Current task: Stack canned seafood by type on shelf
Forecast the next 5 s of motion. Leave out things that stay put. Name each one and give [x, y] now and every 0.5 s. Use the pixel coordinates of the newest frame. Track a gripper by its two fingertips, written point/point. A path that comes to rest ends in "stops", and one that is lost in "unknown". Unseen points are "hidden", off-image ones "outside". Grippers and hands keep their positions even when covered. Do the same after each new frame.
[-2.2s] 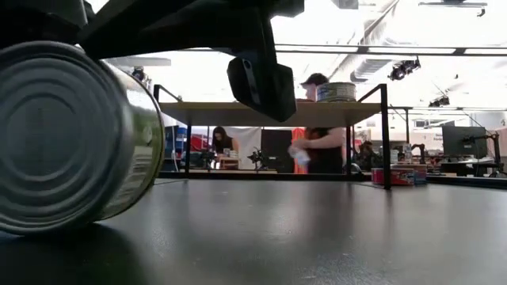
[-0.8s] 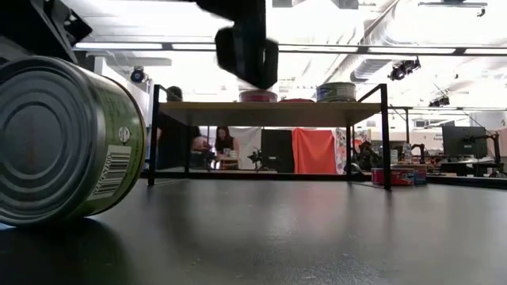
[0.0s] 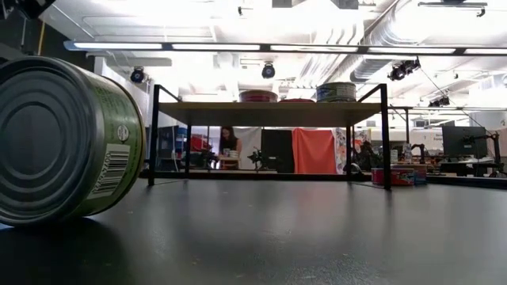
green tuna can: [57, 142] [57, 142] [57, 142] [57, 143] [78, 50] [149, 0] [174, 13] [213, 30] [240, 49] [210, 77] [208, 88]
right gripper: outside [116, 40]/[186, 28] [76, 83]/[153, 71] [36, 125]/[119, 115] [28, 57]/[89, 57] outside [174, 17]/[187, 19] [211, 29]/[219, 31] [241, 48]/[244, 50] [212, 80]/[217, 77] [213, 93]/[218, 87]

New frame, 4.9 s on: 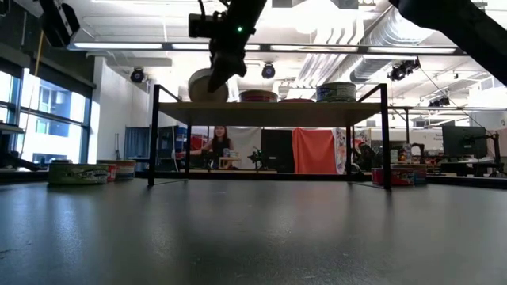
green tuna can: [208, 87] [209, 92] [210, 97] stops
green tuna can: [78, 174] [78, 174] [78, 174] [78, 174] [78, 174] [78, 174] [74, 175] [60, 180] [229, 188] [232, 188] [235, 188]
left gripper: [55, 47]/[61, 46] [53, 55]/[58, 55] [51, 64]/[55, 63] [52, 83]/[56, 82] [63, 136]/[68, 135] [69, 165]/[74, 165] [63, 164]/[69, 164] [46, 164]/[53, 164] [215, 123]/[221, 120] [211, 137]/[217, 134] [207, 151]/[212, 148]
right gripper: [210, 91]/[215, 85] [224, 100]/[229, 95] [239, 110]/[243, 105] [266, 126]/[270, 122] [342, 159]/[346, 158] [396, 165]/[397, 161] [413, 154]/[410, 150] outside outside outside outside

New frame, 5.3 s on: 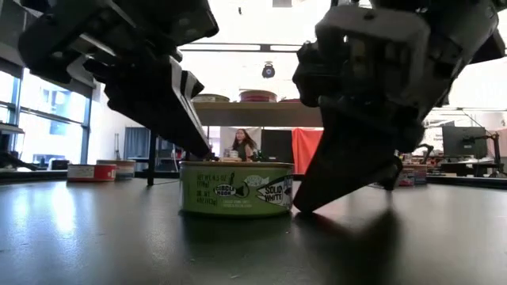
green tuna can: [236, 188] [218, 176] [173, 158] [143, 153] [162, 154] [169, 155] [170, 155] [171, 122] [189, 45] [211, 39] [212, 69]
left gripper: [204, 158]/[210, 155] [185, 161]/[192, 157] [144, 155]/[152, 151] [131, 112]/[137, 109] [101, 14]/[106, 11] outside outside outside outside outside outside
right gripper: [302, 211]/[296, 205] [283, 188]/[278, 181] [245, 122]/[240, 115] [225, 45]/[219, 38] [216, 32]/[211, 28] [218, 111]/[184, 103] [207, 153]/[170, 140] [190, 133]/[165, 123] [192, 53]/[187, 46] [212, 49]/[214, 41] [217, 79]/[218, 65]

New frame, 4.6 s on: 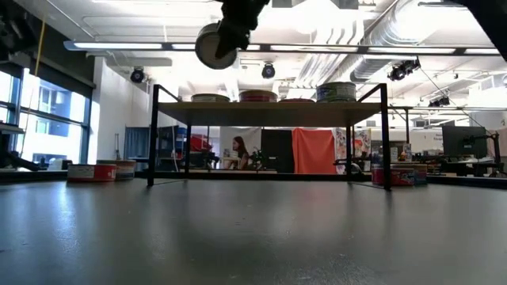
green tuna can: [216, 46] [211, 77] [212, 79] [213, 81] [213, 81] [212, 81] [211, 81] [211, 81] [211, 82] [211, 83] [211, 88]
right gripper: [219, 57]/[221, 48] [217, 87]/[216, 71] [219, 89]/[216, 72] [219, 91]/[216, 74] [219, 91]/[217, 75] [217, 90]/[216, 74] [216, 90]/[216, 74] [212, 90]/[216, 74] [209, 90]/[214, 74] [207, 90]/[213, 75] [207, 84]/[209, 70]

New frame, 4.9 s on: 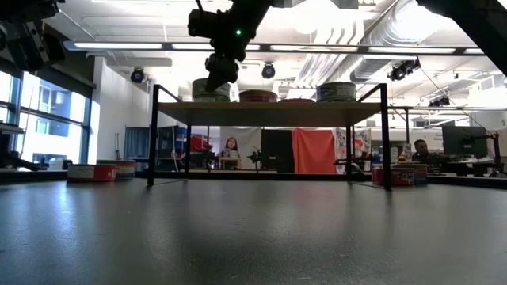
left gripper: outside outside outside outside outside outside outside [208, 112]/[213, 108] [204, 132]/[210, 128] [199, 164]/[205, 160] [206, 153]/[212, 149]
right gripper: [208, 90]/[214, 75] [199, 59]/[191, 47] [190, 27]/[168, 18] outside outside outside outside [379, 99]/[372, 93] [358, 141]/[350, 135] [322, 211]/[315, 205] [333, 205]/[325, 198]

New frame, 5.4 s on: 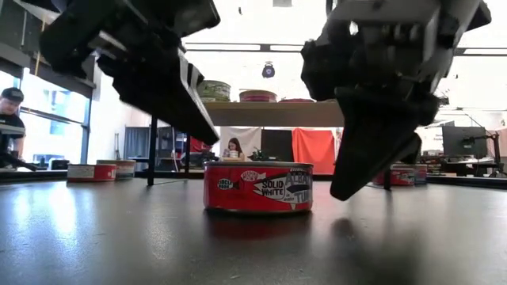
red tuna can: [258, 188] [228, 172] [197, 156] [190, 153] [194, 154] [201, 155] [208, 156] [206, 157] [205, 155] [217, 85] [226, 18]
left gripper: [212, 144]/[218, 140] [190, 152]/[197, 148] [169, 159]/[177, 155] [160, 150]/[166, 146] outside outside outside outside outside outside outside
right gripper: [341, 199]/[333, 193] [300, 154]/[293, 147] [260, 108]/[253, 101] [227, 39]/[220, 33] [219, 32]/[207, 25] [227, 70]/[206, 60] [235, 108]/[204, 95] [235, 138]/[201, 127] [229, 148]/[202, 142] [226, 82]/[216, 76] [226, 19]/[227, 14]

